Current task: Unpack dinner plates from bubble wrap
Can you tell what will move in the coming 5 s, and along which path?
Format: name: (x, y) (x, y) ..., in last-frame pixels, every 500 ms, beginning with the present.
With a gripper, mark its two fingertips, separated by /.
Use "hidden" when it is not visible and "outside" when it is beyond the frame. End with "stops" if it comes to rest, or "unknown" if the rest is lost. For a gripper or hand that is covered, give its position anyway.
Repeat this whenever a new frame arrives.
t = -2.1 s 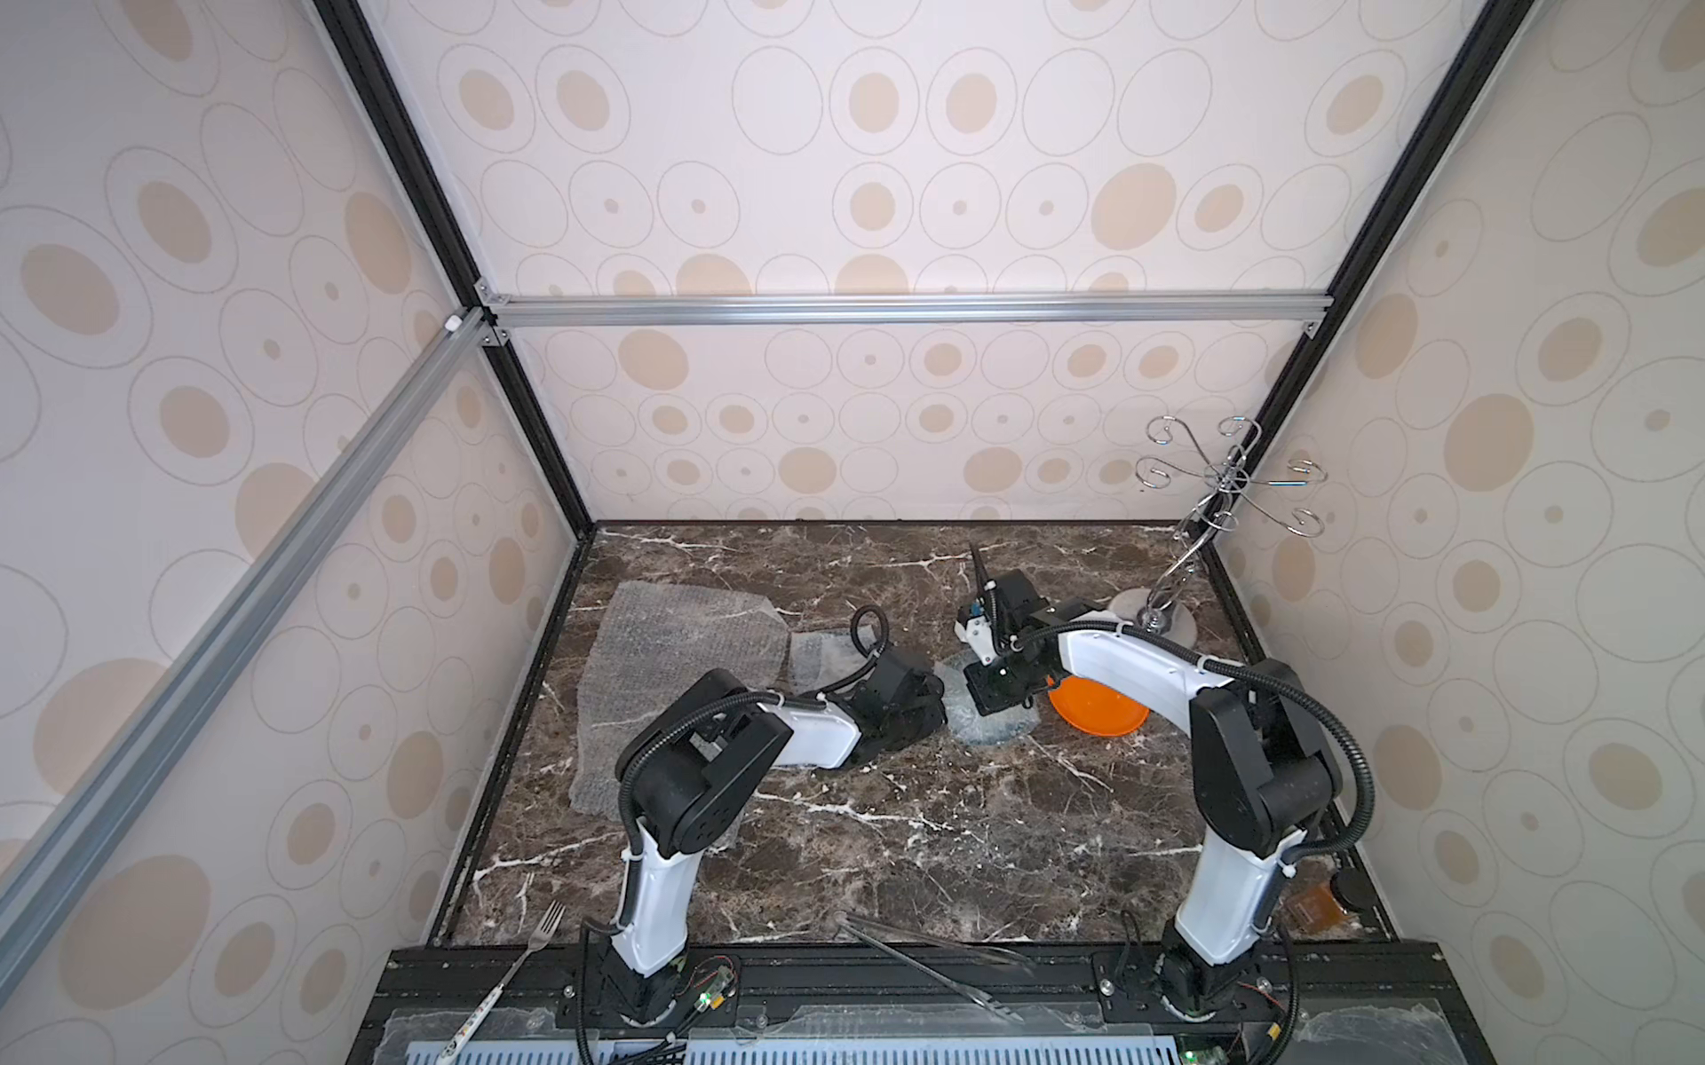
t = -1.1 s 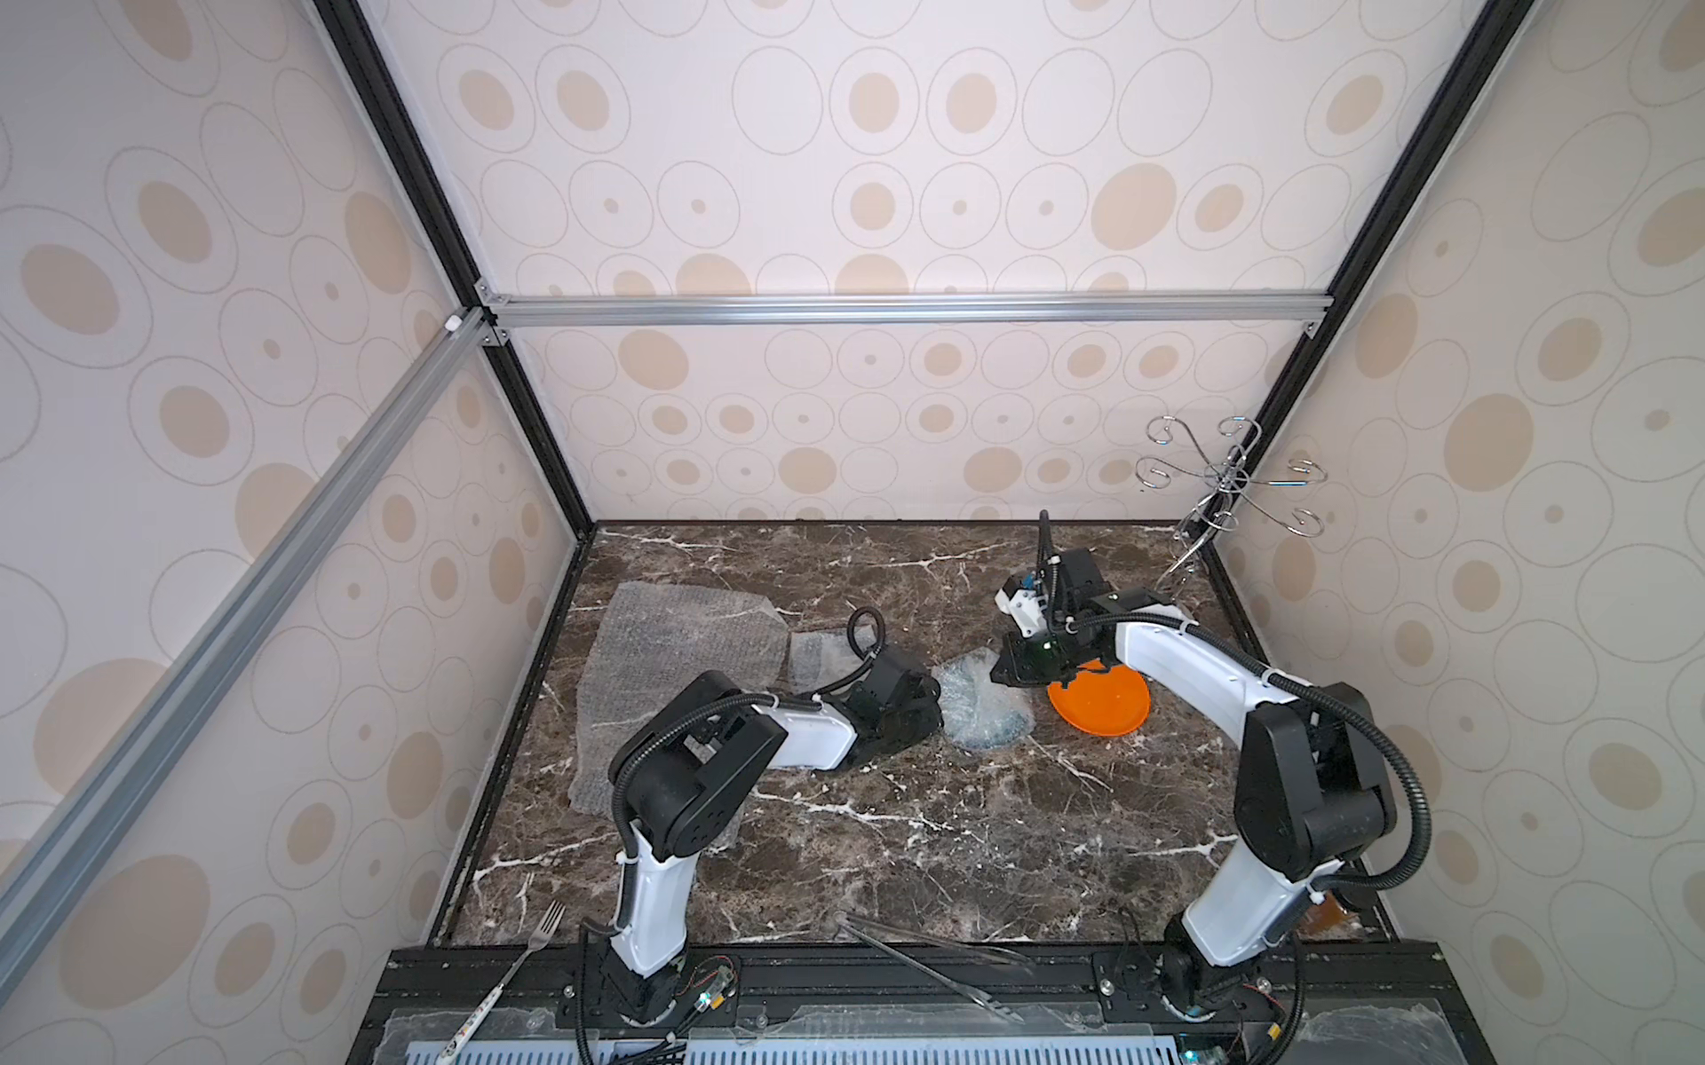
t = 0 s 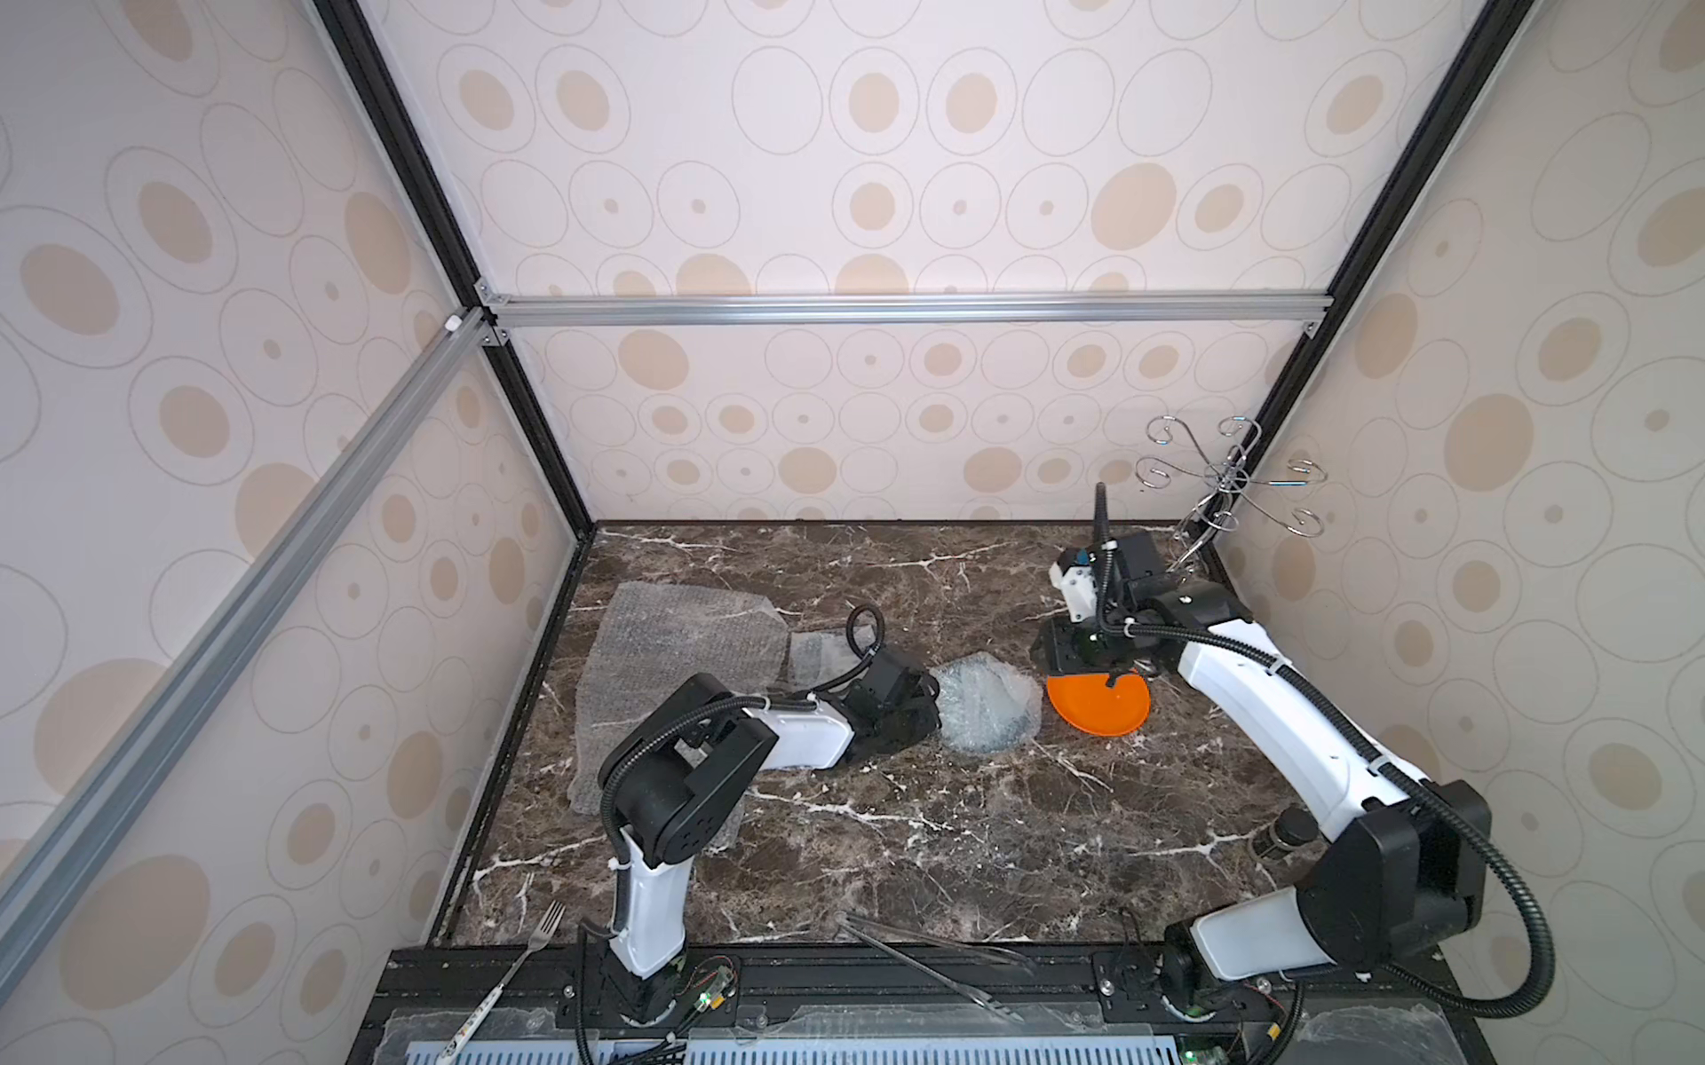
robot's left gripper: (931, 718)/(934, 716) (931, 718)/(934, 717) (931, 719)/(934, 718) (932, 719)/(934, 718) (931, 723)/(938, 720) (932, 709)/(965, 696) (949, 698)/(991, 688) (956, 702)/(994, 698) (973, 689)/(999, 686) (977, 693)/(984, 693) (987, 670)/(991, 669)
robot's right gripper: (1032, 653)/(1059, 652) (969, 724)/(995, 717) (983, 703)/(1008, 697) (1019, 674)/(1044, 672) (1023, 671)/(1050, 670) (1036, 627)/(1069, 625) (1029, 650)/(1067, 650) (1035, 695)/(1072, 695) (1036, 713)/(1073, 714) (1035, 713)/(1072, 714) (1030, 684)/(1067, 683)

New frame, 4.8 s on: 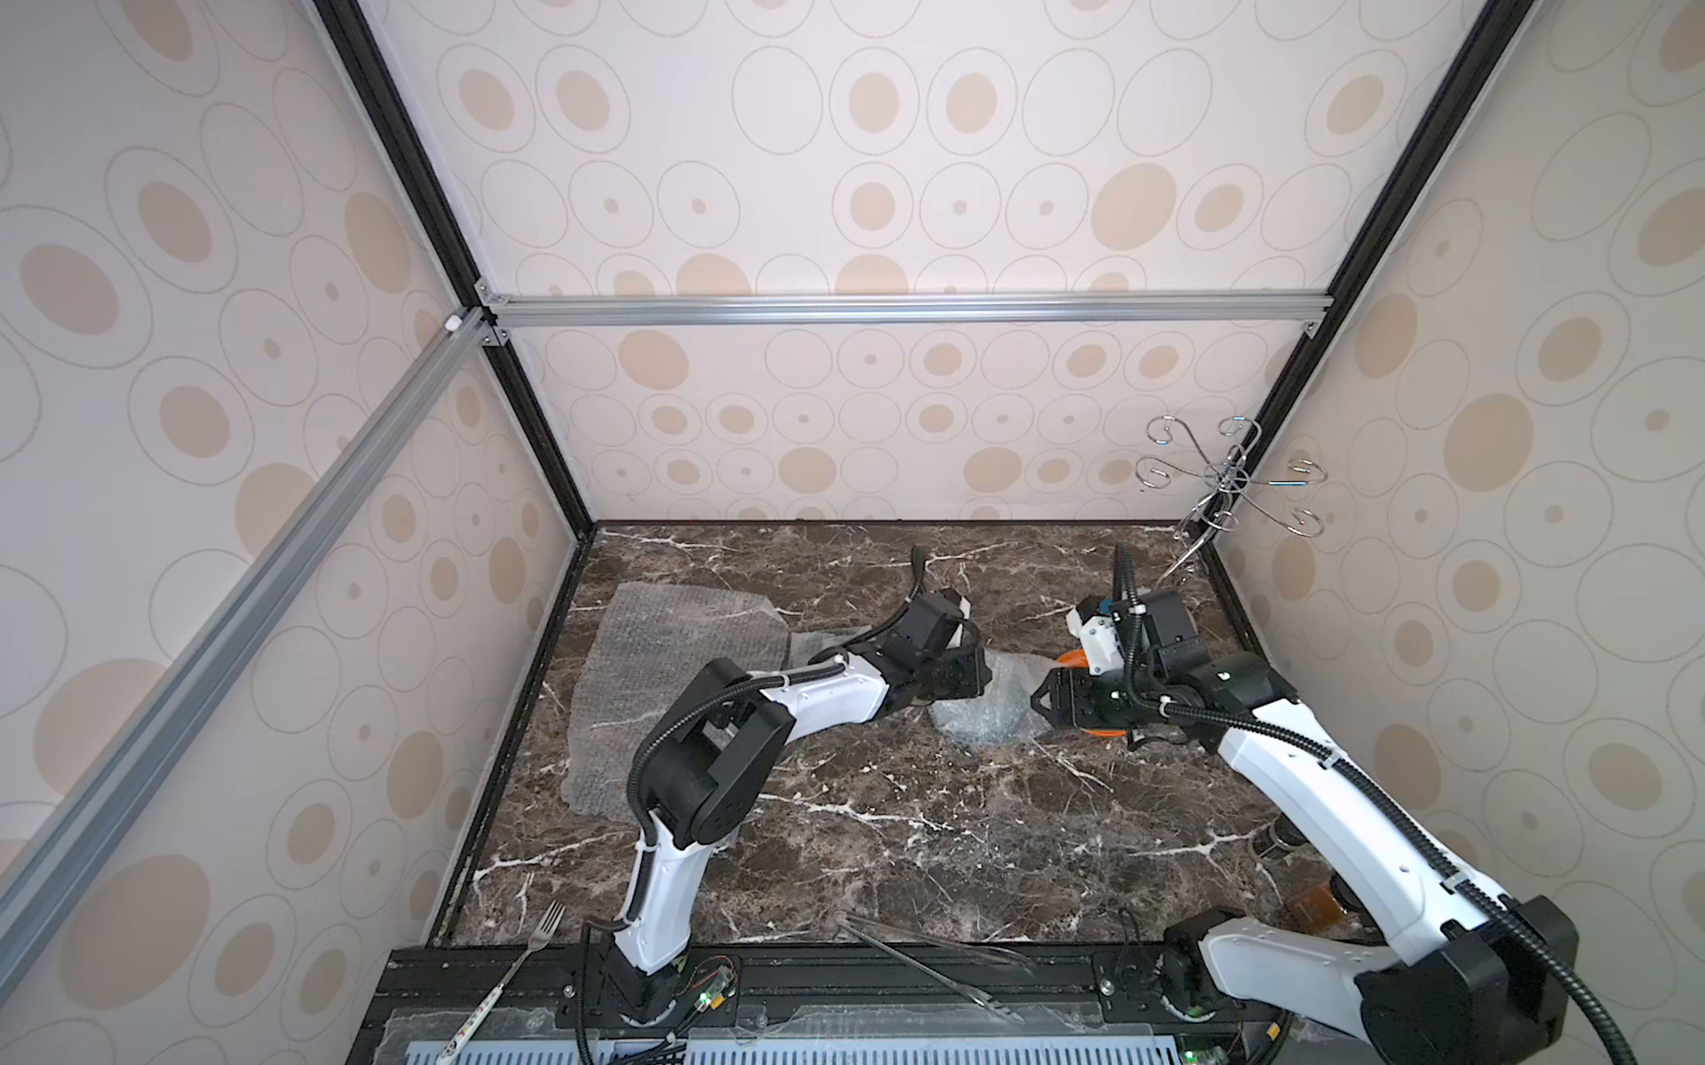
clear bubble wrap sheet: (999, 698) (1001, 700) (1004, 702) (1004, 713) (1004, 727) stops
robot's left gripper: (985, 675)/(989, 674) (972, 701)/(977, 702) (974, 736)/(983, 738) (950, 757)/(974, 760) (927, 744)/(962, 749) (925, 752)/(962, 755) (921, 743)/(962, 748) (916, 739)/(962, 745) (920, 719)/(982, 729) (925, 681)/(988, 695) (926, 679)/(985, 698)
robot's right gripper: (1033, 701)/(1070, 701) (1020, 645)/(1057, 645) (1000, 668)/(1035, 667) (979, 723)/(1013, 718) (985, 784)/(1019, 777) (984, 803)/(1018, 797) (985, 745)/(1019, 742) (1006, 696)/(1041, 700) (1011, 736)/(1045, 741) (1015, 753)/(1049, 759) (1016, 762)/(1049, 768)

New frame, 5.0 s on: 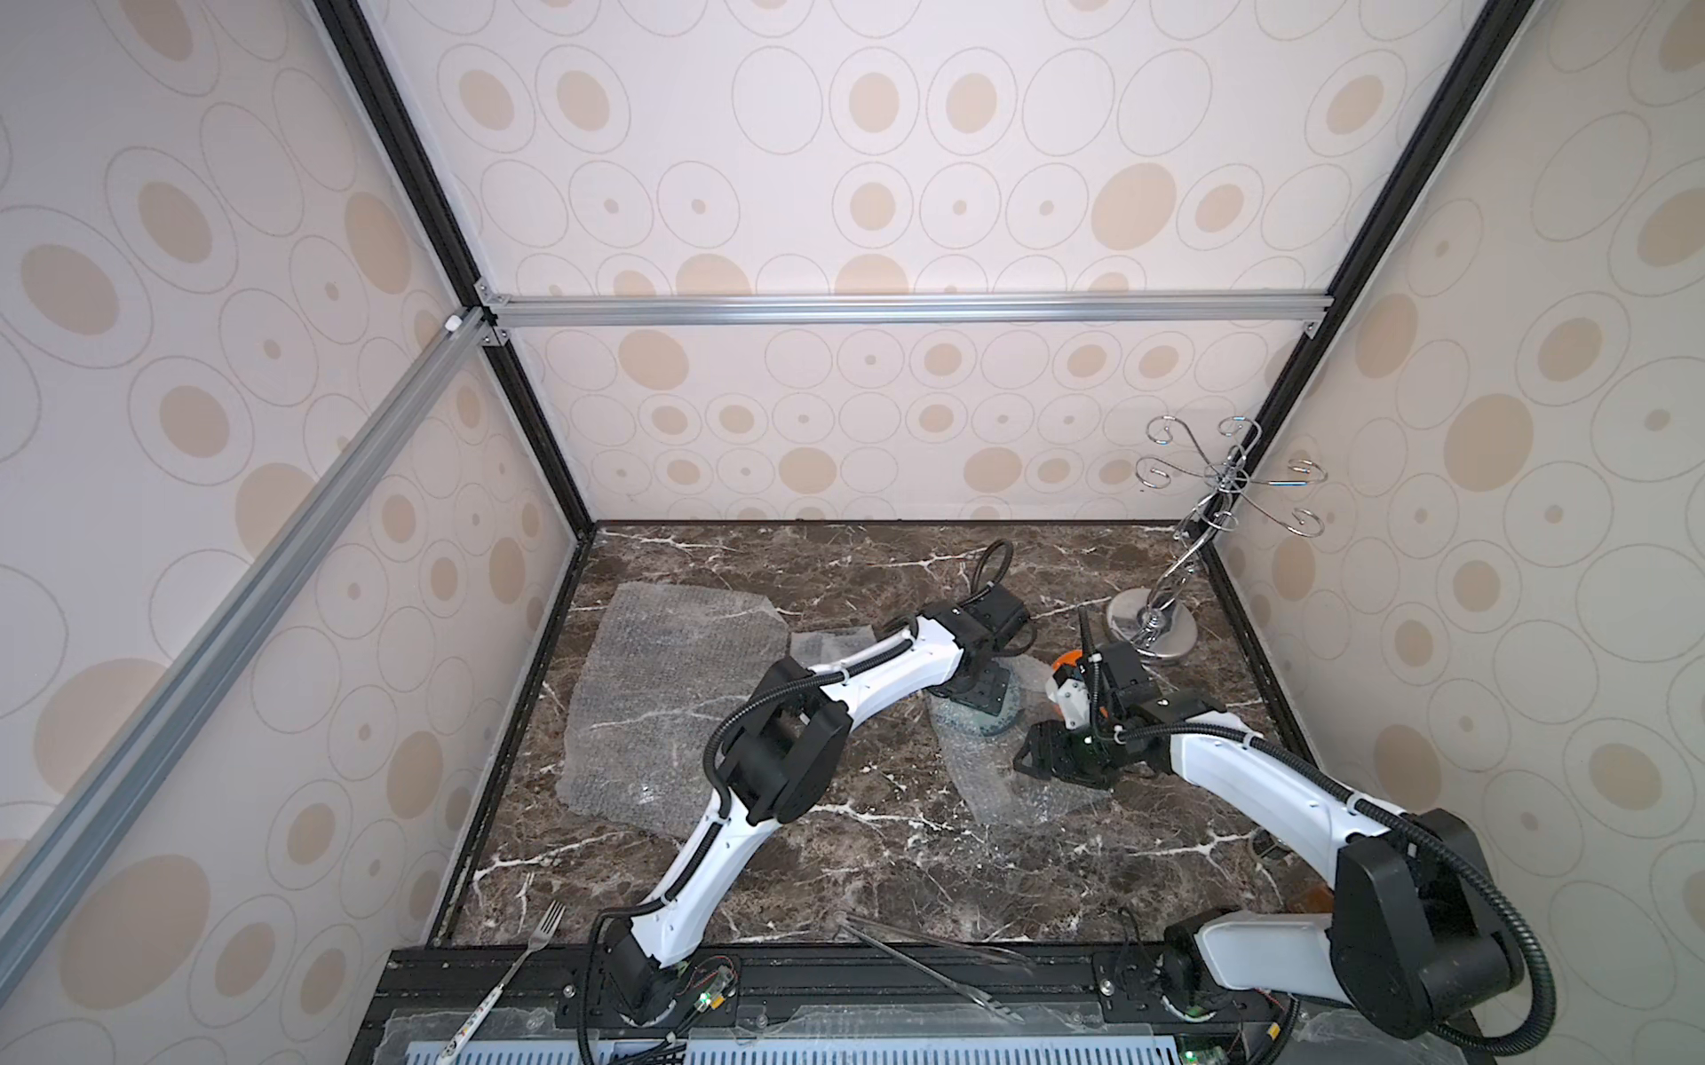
robot's left gripper: (926, 679)/(985, 698) (934, 673)/(978, 690) (943, 678)/(952, 682) (942, 656)/(949, 658) (908, 671)/(931, 678) (952, 656)/(992, 669) (942, 668)/(981, 685) (942, 664)/(969, 677) (946, 669)/(949, 670) (924, 661)/(926, 662) (895, 682)/(899, 683)

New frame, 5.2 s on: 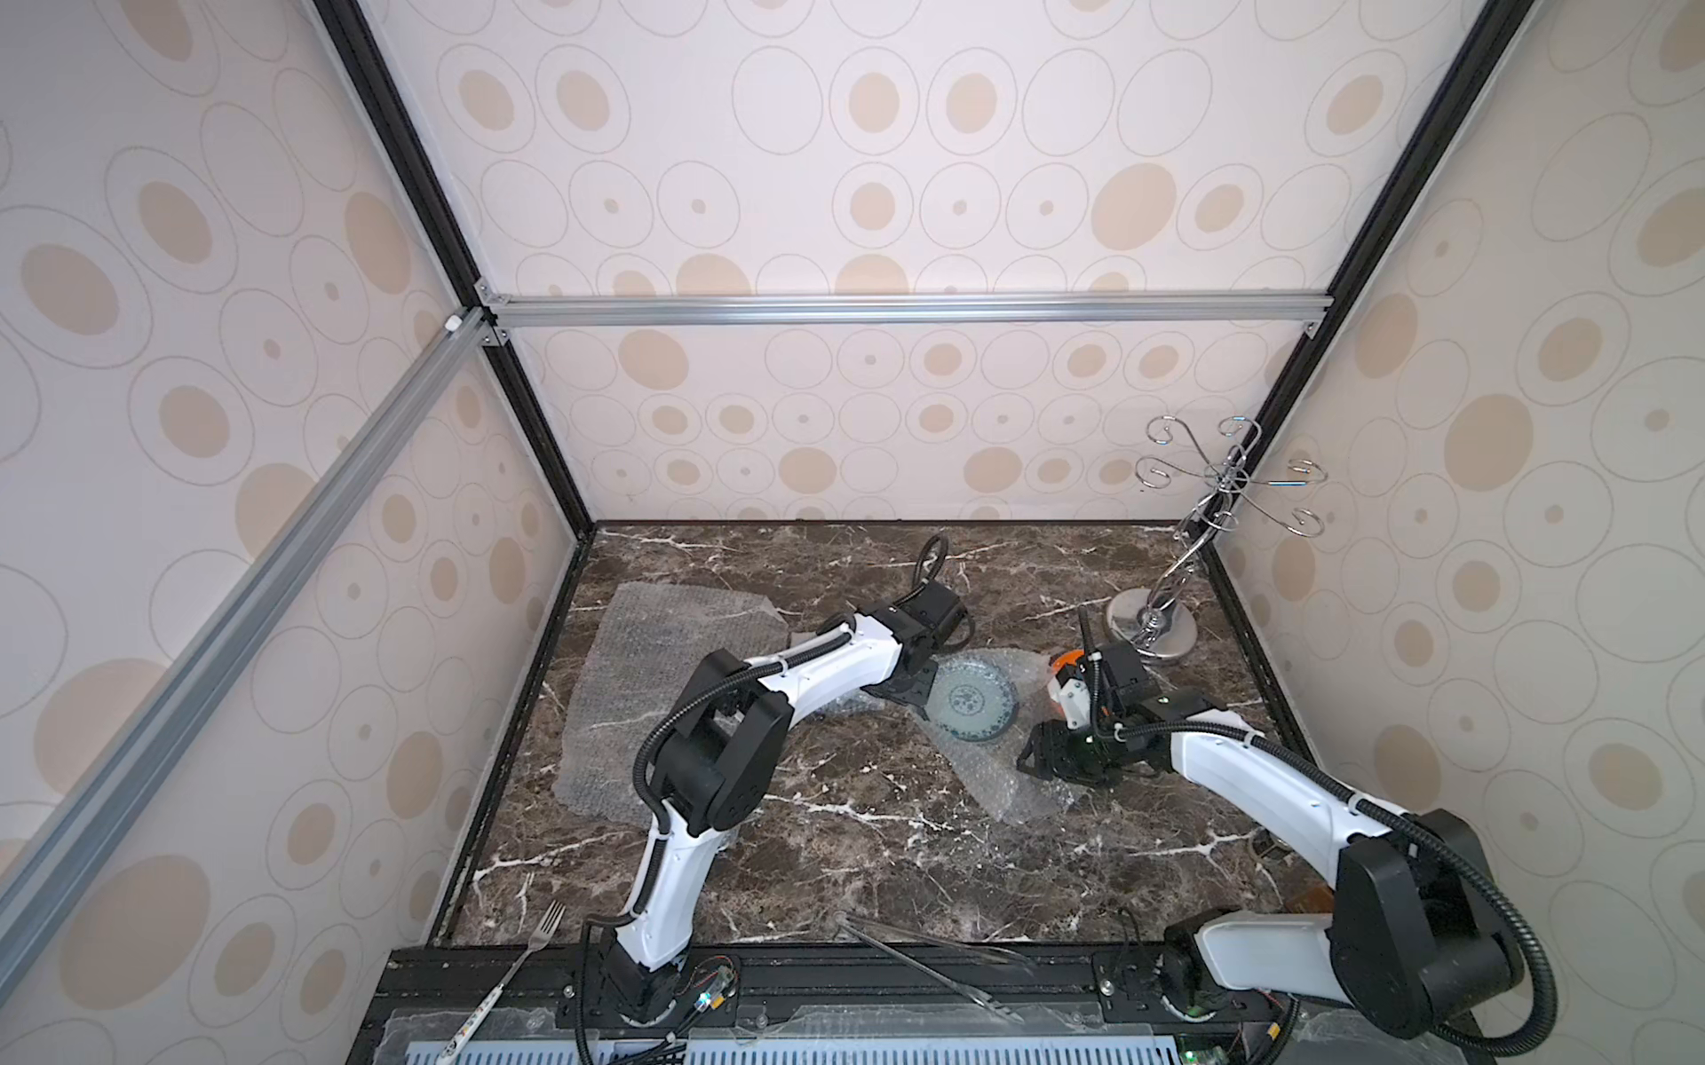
robot's left gripper: (887, 684)/(898, 687) (890, 676)/(911, 681) (874, 696)/(895, 701) (865, 673)/(889, 676) (829, 695)/(855, 695) (826, 699)/(852, 698) (828, 706)/(854, 705) (835, 690)/(870, 689) (876, 698)/(941, 706) stops
robot's right gripper: (1020, 763)/(1053, 769) (1013, 710)/(1047, 715) (982, 683)/(1014, 687) (926, 700)/(957, 699) (890, 701)/(921, 697) (886, 724)/(917, 717) (892, 732)/(922, 724) (919, 686)/(955, 683) (996, 690)/(1039, 710) (1011, 685)/(1052, 709) (1010, 680)/(1041, 700)

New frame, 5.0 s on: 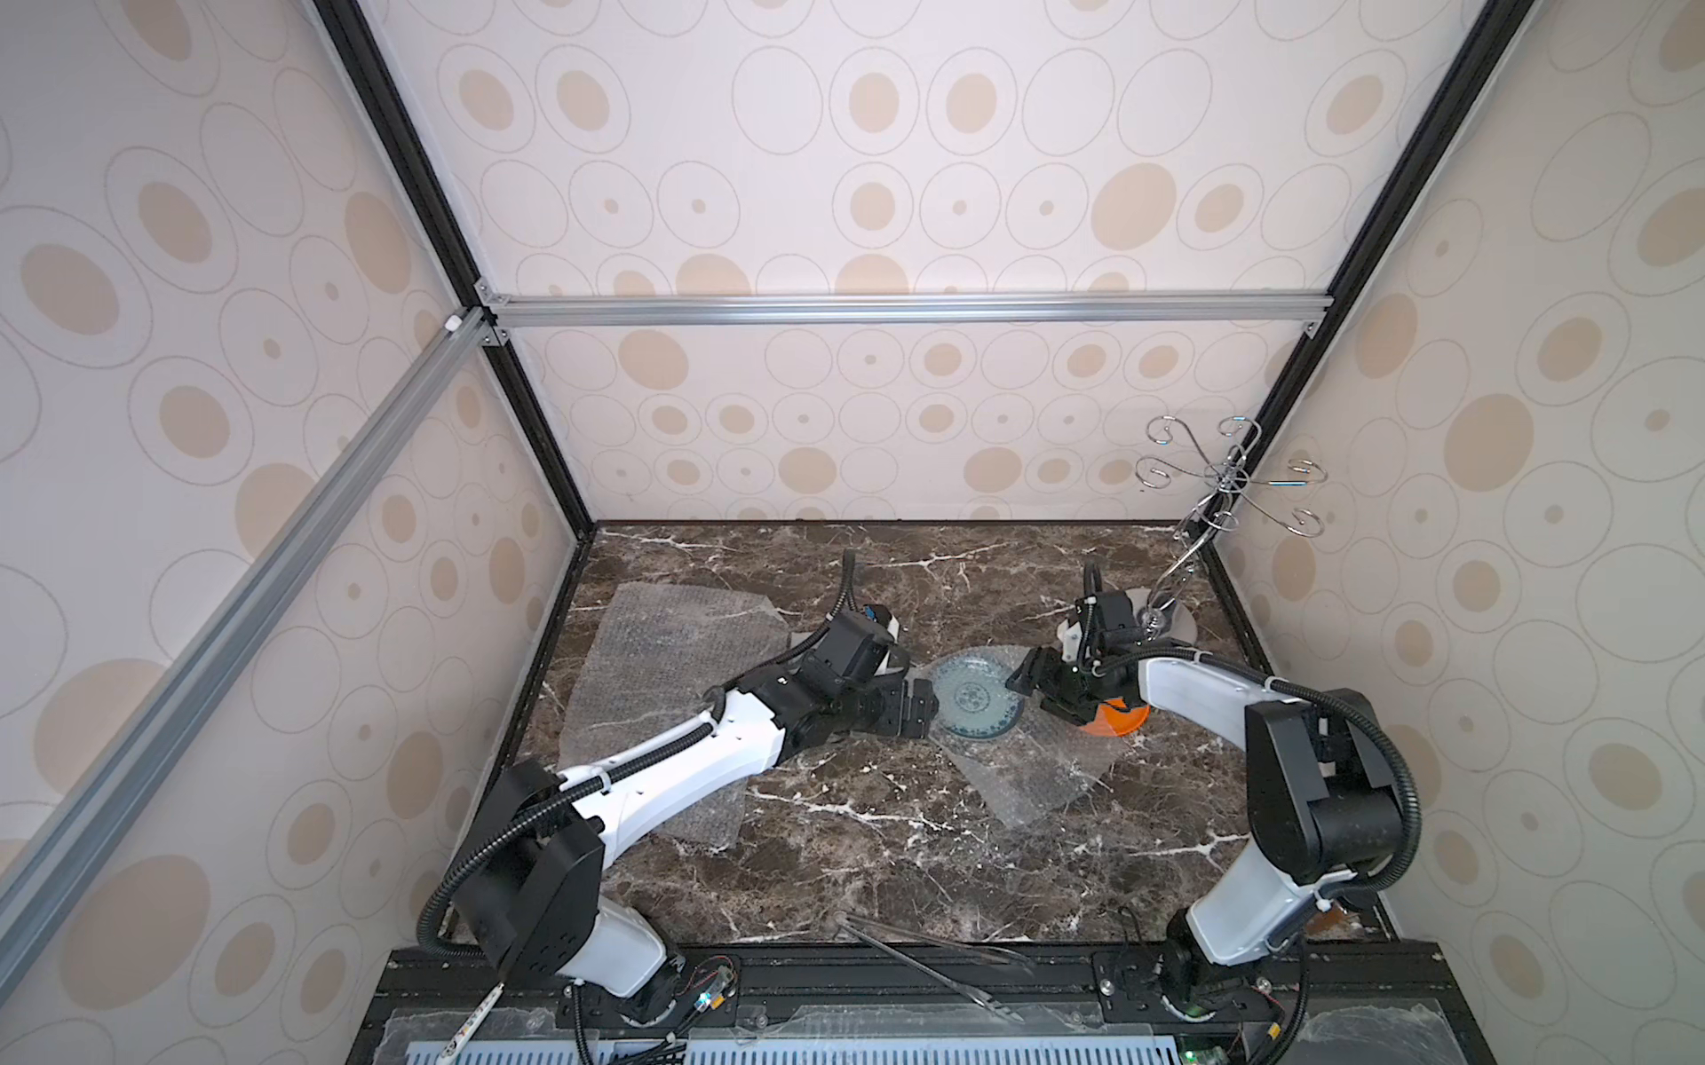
robot's left gripper: (869, 697)/(934, 706) (859, 697)/(924, 705) (856, 696)/(921, 704) (854, 696)/(919, 704) (852, 697)/(917, 706) (875, 720)/(938, 732) (897, 761)/(963, 766) (908, 756)/(972, 754) (909, 738)/(963, 732) (911, 729)/(965, 720) (933, 737)/(952, 734)
robot's right gripper: (1010, 680)/(1041, 700) (1006, 680)/(1029, 693) (1012, 675)/(1027, 683) (1014, 668)/(1015, 668) (998, 632)/(998, 633) (994, 629)/(994, 629) (1000, 657)/(1000, 657) stops

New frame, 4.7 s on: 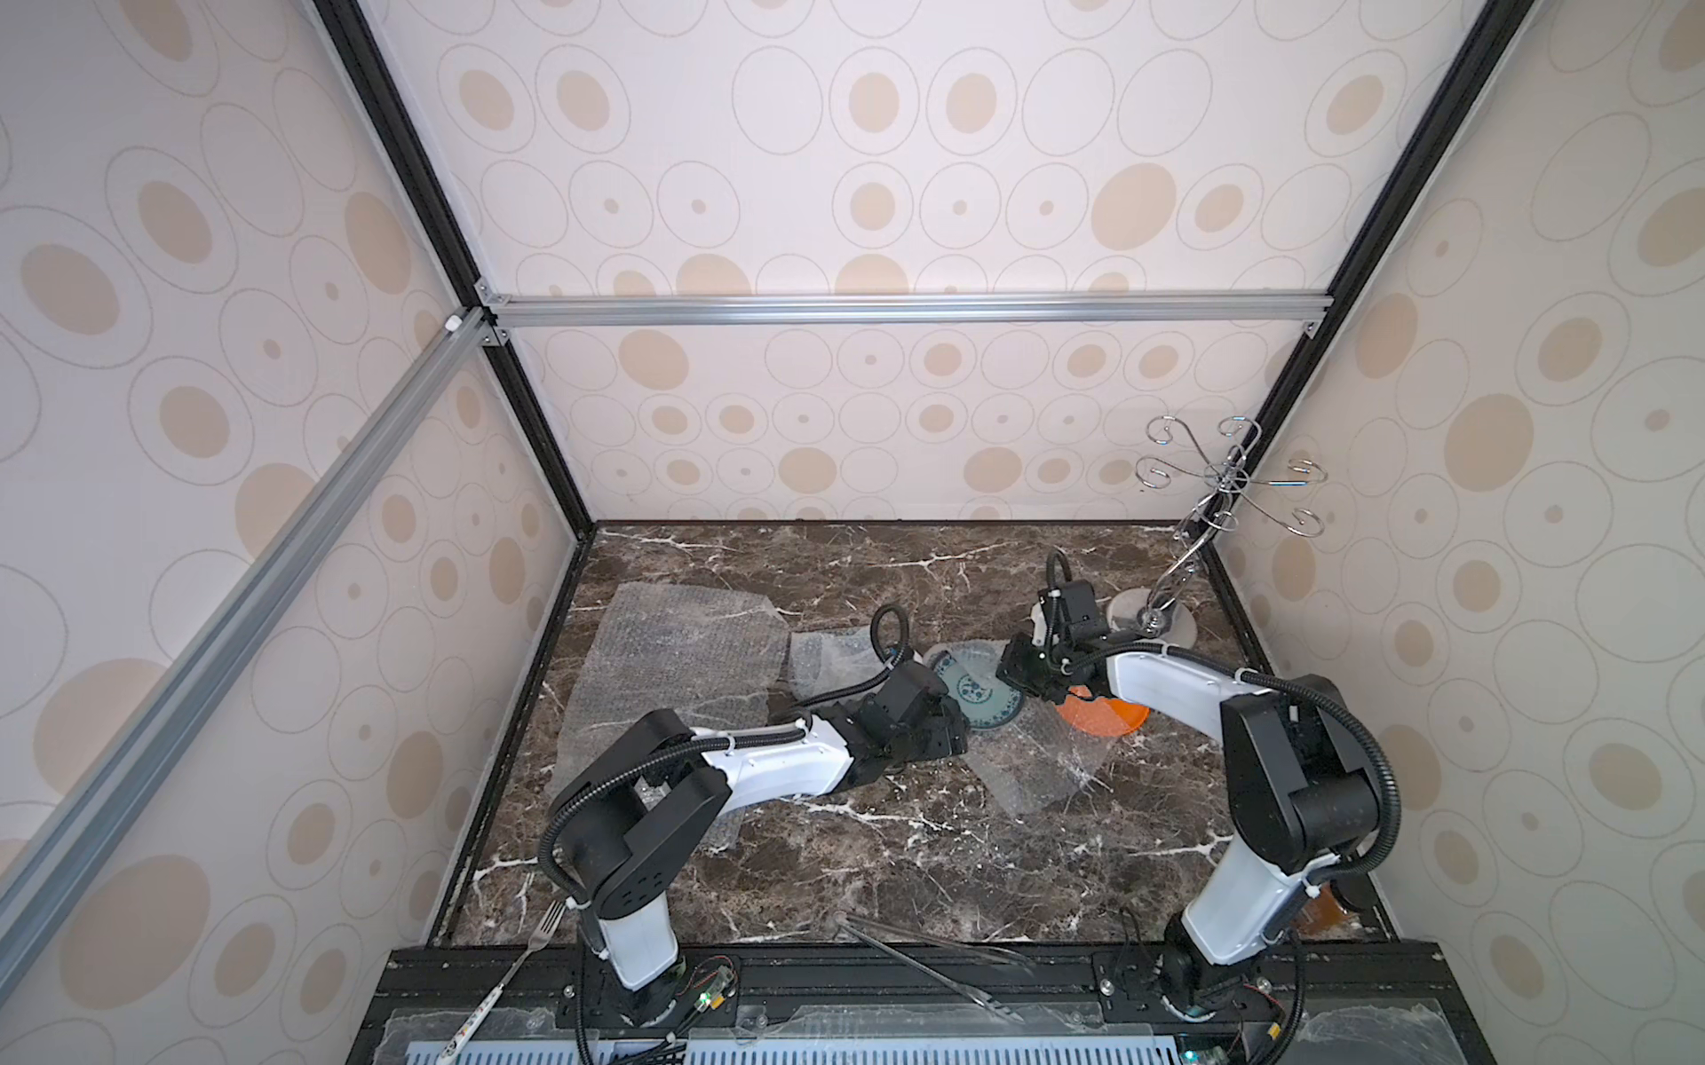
robot's left gripper: (918, 732)/(966, 723) (942, 738)/(943, 737) (925, 756)/(926, 756) (917, 758)/(919, 758) (910, 733)/(950, 736) (915, 676)/(980, 698) (947, 656)/(1005, 692) (962, 668)/(1017, 710) (966, 670)/(1018, 714) (994, 670)/(1043, 716) (1008, 669)/(1058, 716)
robot's right gripper: (1001, 669)/(1001, 669) (1002, 666)/(1003, 666) (1015, 634)/(1015, 635) (1015, 631)/(1015, 631) (1015, 668)/(1015, 669) (1015, 653)/(1038, 666) (1065, 694)/(1104, 713) (1077, 726)/(1116, 745) (1071, 721)/(1107, 735) (1091, 697)/(1125, 711) (1084, 701)/(1117, 717)

